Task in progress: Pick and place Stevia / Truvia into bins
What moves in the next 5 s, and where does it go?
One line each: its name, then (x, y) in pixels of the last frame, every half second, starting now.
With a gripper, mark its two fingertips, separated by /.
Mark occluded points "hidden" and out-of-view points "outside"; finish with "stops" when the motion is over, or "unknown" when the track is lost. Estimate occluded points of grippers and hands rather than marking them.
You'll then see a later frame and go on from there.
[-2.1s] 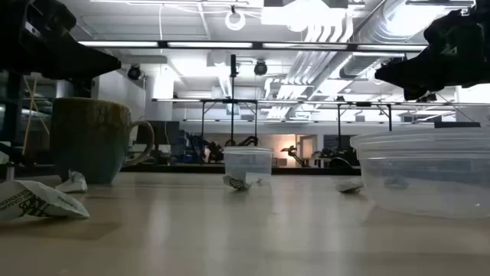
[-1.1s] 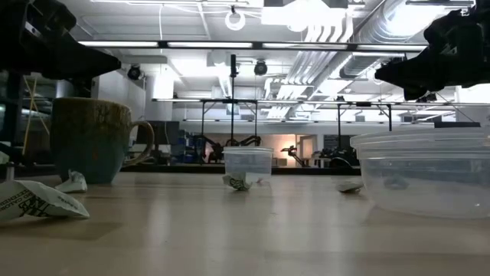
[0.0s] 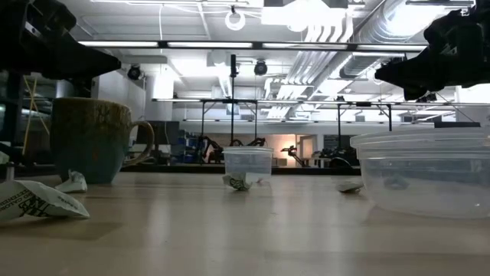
crumpled green sweetener packet: (396, 182) (396, 182) (396, 182) (396, 182) (396, 182) (396, 182) (396, 182) (396, 182) (379, 170) (304, 120) (263, 120)
robot's right gripper: (377, 74)/(376, 76) (377, 74)/(376, 76) (377, 74)/(376, 76) (377, 71)/(376, 73) (373, 51)/(370, 56) (348, 76)/(347, 81) (387, 140)/(379, 146) (395, 181)/(385, 181) (390, 185)/(386, 185) (293, 96)/(293, 96) (257, 128)/(257, 128)

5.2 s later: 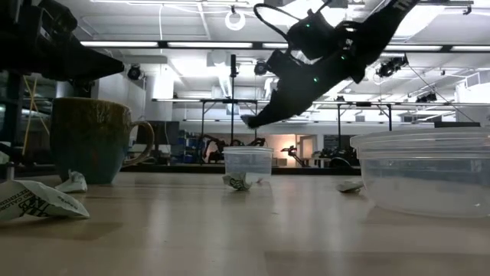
crumpled green sweetener packet: (249, 120) (244, 140) (240, 173) (240, 173) (240, 173) (240, 173) (240, 173) (240, 173) (240, 173) (240, 173) hidden
crumpled green sweetener packet: (350, 186) (350, 186) (350, 186) (350, 186) (344, 186) (312, 174) (262, 134) (246, 140) (243, 163) (242, 173) hidden
robot's right gripper: (250, 125)/(250, 125) (249, 125)/(249, 125) (314, 129)/(302, 135) (354, 159)/(331, 161) (356, 191)/(334, 189) (318, 180)/(315, 179) (248, 126)/(247, 126) (248, 125)/(246, 124) (259, 113)/(235, 113) (245, 164)/(226, 157) (249, 174)/(230, 167)

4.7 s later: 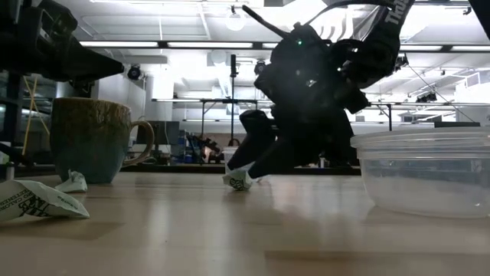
crumpled green sweetener packet: (237, 182) (237, 181) (226, 180) (225, 125) (245, 139) (246, 173) stops
robot's right gripper: (251, 172)/(231, 164) (241, 177)/(227, 170) (232, 181)/(229, 178) (225, 116)/(225, 116) (245, 136)/(245, 136) (270, 85)/(264, 91) (452, 88)/(431, 103) outside outside outside (451, 160)/(450, 160)

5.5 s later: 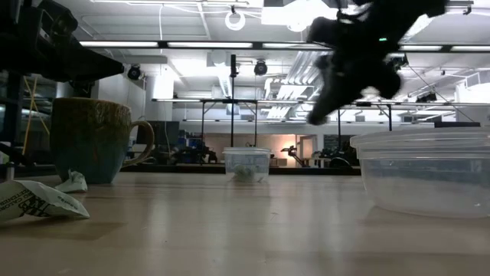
crumpled green sweetener packet: (316, 121) (272, 120) (254, 136) (250, 156) (250, 172) stops
robot's right gripper: (312, 120)/(312, 120) (258, 108)/(258, 108) (247, 128)/(247, 128) (245, 70)/(244, 76) (321, 10)/(310, 23) outside outside outside outside (448, 58)/(445, 59) (411, 109)/(385, 114)

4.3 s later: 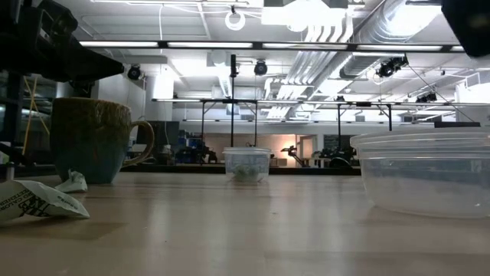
robot's left gripper: (122, 71)/(121, 68) (122, 71)/(121, 68) (122, 71)/(120, 68) (122, 71)/(120, 68) (122, 71)/(120, 68) (124, 64)/(121, 59) (135, 10)/outside (179, 35)/(157, 18) (128, 74)/(81, 41) (75, 127)/outside (69, 203)/outside
robot's right gripper: outside (423, 113)/(411, 116) (358, 30)/(344, 34) (358, 41)/(357, 41) (378, 51)/(377, 51) (377, 64)/(377, 64) (373, 71)/(373, 71) (373, 72)/(373, 72) (373, 76)/(373, 77) stops

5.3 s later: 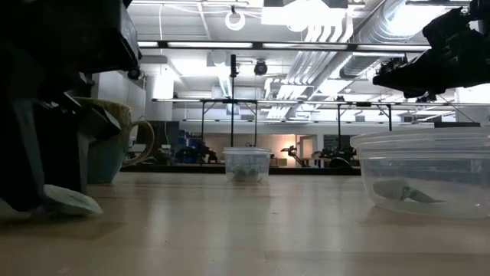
pale printed sweetener packet: (52, 201) (169, 147) (283, 94) (373, 52) (414, 68) (419, 123) (424, 178) (425, 189) stops
crumpled white sweetener packet: hidden hidden (72, 182) (72, 182) (72, 182) (72, 182) (72, 182) (75, 182) (81, 182) (182, 133) (306, 72)
robot's left gripper: (74, 219)/(20, 219) (153, 148)/(149, 147) (291, 84)/(290, 83) (376, 49)/(376, 47) (419, 52)/(419, 48) (386, 79)/(382, 64) (148, 152)/(128, 145) (86, 167)/(54, 167) (85, 190)/(54, 193) (104, 179)/(98, 178) (318, 75)/(317, 73)

